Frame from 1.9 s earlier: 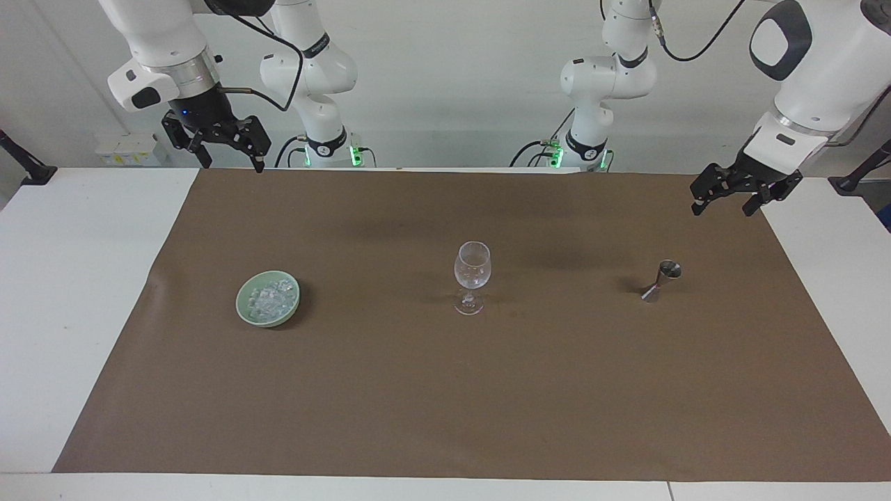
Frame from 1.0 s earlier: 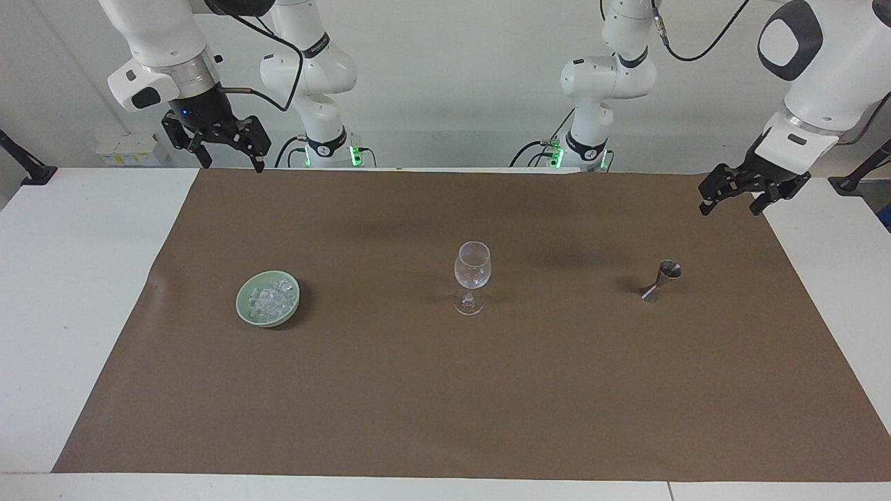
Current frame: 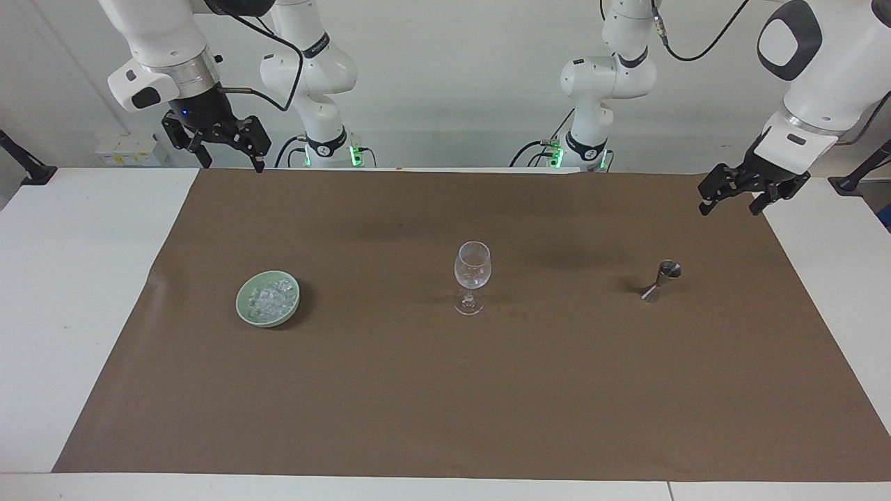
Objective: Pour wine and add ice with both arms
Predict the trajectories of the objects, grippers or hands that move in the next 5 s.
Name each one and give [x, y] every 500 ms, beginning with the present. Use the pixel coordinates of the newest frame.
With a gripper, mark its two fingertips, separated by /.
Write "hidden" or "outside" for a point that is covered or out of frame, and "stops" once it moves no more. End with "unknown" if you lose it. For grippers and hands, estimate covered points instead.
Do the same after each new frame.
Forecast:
robot's left gripper: [706, 211]/[753, 211] [708, 212]/[754, 209] [716, 216]/[752, 206] [713, 217]/[733, 201] [710, 220]/[720, 200] [727, 231]/[724, 209] [728, 254]/[715, 228] [721, 275]/[705, 246] [718, 284]/[698, 254] [714, 289]/[692, 258] [714, 289]/[691, 259]

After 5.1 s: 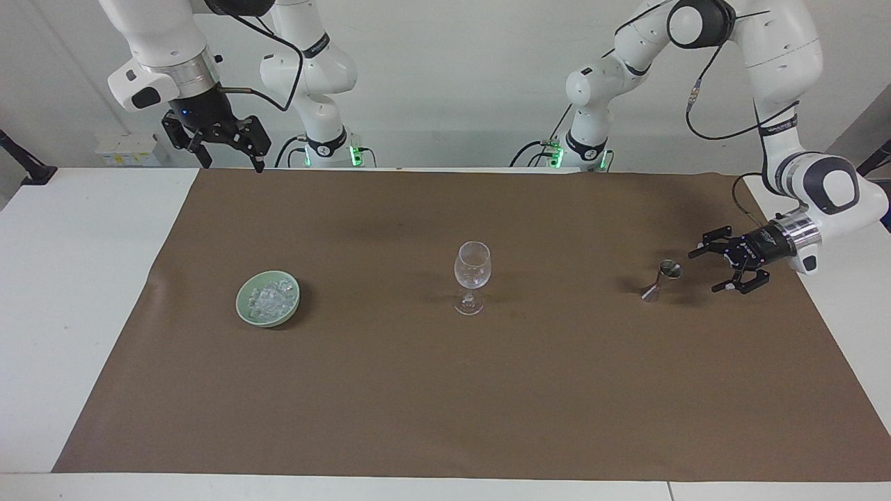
robot's left gripper: [713, 289]/[691, 259] [709, 291]/[687, 259] [702, 291]/[681, 258] [693, 294]/[674, 261] [688, 293]/[669, 261] [688, 295]/[668, 263] [681, 299]/[663, 267] [675, 300]/[658, 268] stops

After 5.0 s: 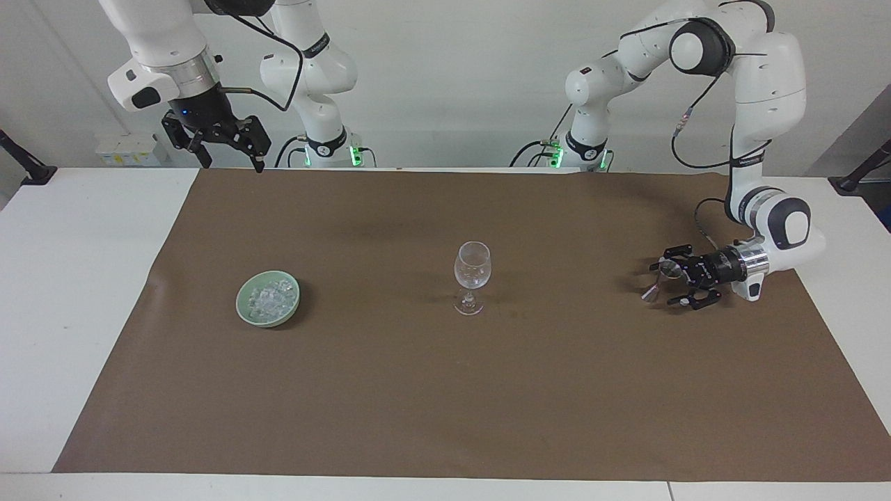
metal jigger: [660, 281] [660, 281] [660, 281] [660, 281] [660, 281] [659, 283] [655, 287] [640, 296] [614, 305] [609, 306] [588, 300]
robot's left gripper: [669, 302]/[652, 271] [663, 298]/[651, 276] [661, 296]/[651, 279] [657, 292]/[652, 283] [657, 291]/[652, 283] [656, 292]/[651, 284] [653, 296]/[649, 288] [639, 307]/[634, 299] [611, 316]/[607, 308] [608, 317]/[603, 309] [588, 313]/[583, 305]

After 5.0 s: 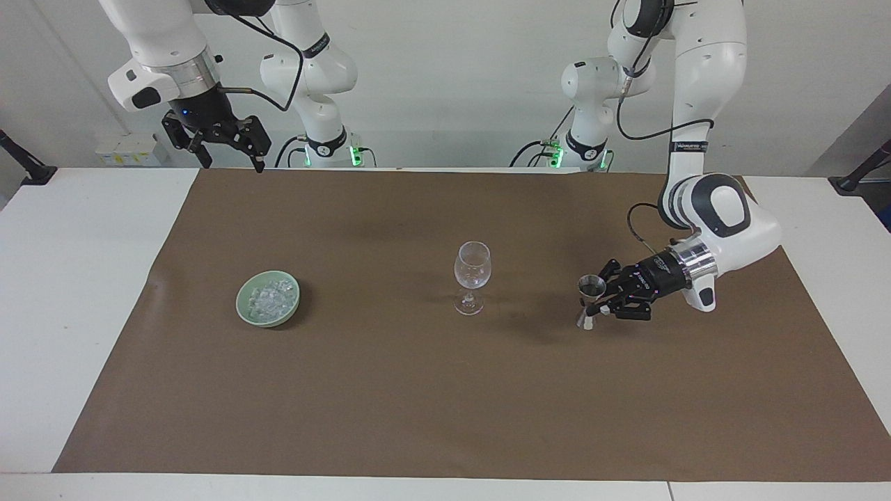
metal jigger: [589, 301] [566, 290] [546, 283] [529, 277] [517, 274] [510, 270] stops
robot's left gripper: [589, 313]/[584, 305] [563, 300]/[558, 292] [546, 294]/[541, 287] [530, 289]/[525, 282] [520, 285]/[516, 279] [511, 281]/[507, 275] stops

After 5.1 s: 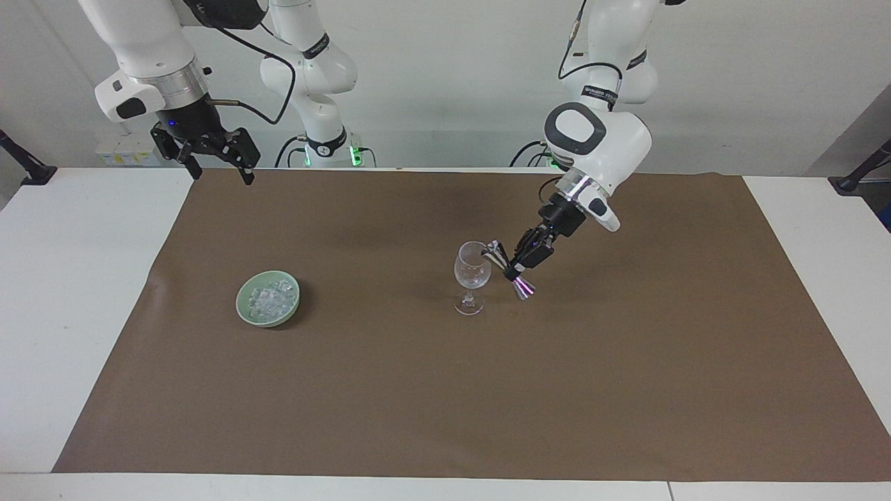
metal jigger: [508, 270] [507, 270] [507, 270] [506, 269] [504, 267] [504, 266] [505, 266] [502, 264] [495, 261] stops
robot's left gripper: [509, 279]/[507, 276] [506, 277]/[504, 275] [508, 278]/[507, 277] [503, 276]/[503, 274] [503, 275]/[503, 274] [503, 273]/[505, 273] [504, 273]/[507, 273] [503, 272]/[505, 272] [492, 267]/[495, 268] stops

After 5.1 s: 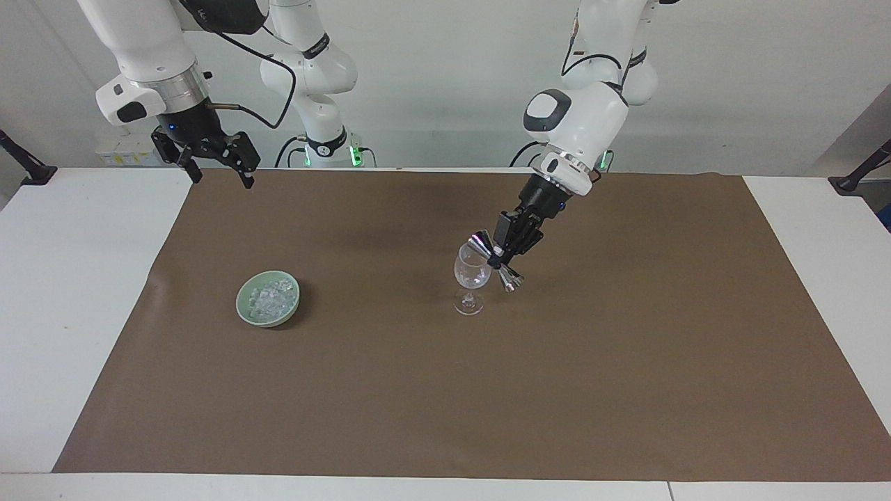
metal jigger: [494, 262] [496, 262] [494, 263] [569, 264] [639, 261] [663, 261] [665, 261] [675, 269] [677, 278] [674, 287] [674, 289]
robot's left gripper: [493, 267]/[498, 268] [493, 267]/[498, 269] [493, 269]/[497, 270] [568, 274]/[567, 273] [649, 267]/[644, 264] [669, 272]/[663, 268] [669, 270]/[662, 265] [676, 279]/[669, 273] [676, 288]/[669, 281] [673, 297]/[666, 290] [674, 300]/[668, 292]
robot's right gripper: [200, 179]/[248, 184] [200, 179]/[248, 184] [200, 179]/[248, 184] [200, 179]/[248, 184] [203, 186]/[254, 186] [208, 223]/[258, 212] [222, 269]/[267, 252] [233, 292]/[275, 273] [241, 306]/[280, 285] [244, 305]/[282, 285] [250, 307]/[283, 289]

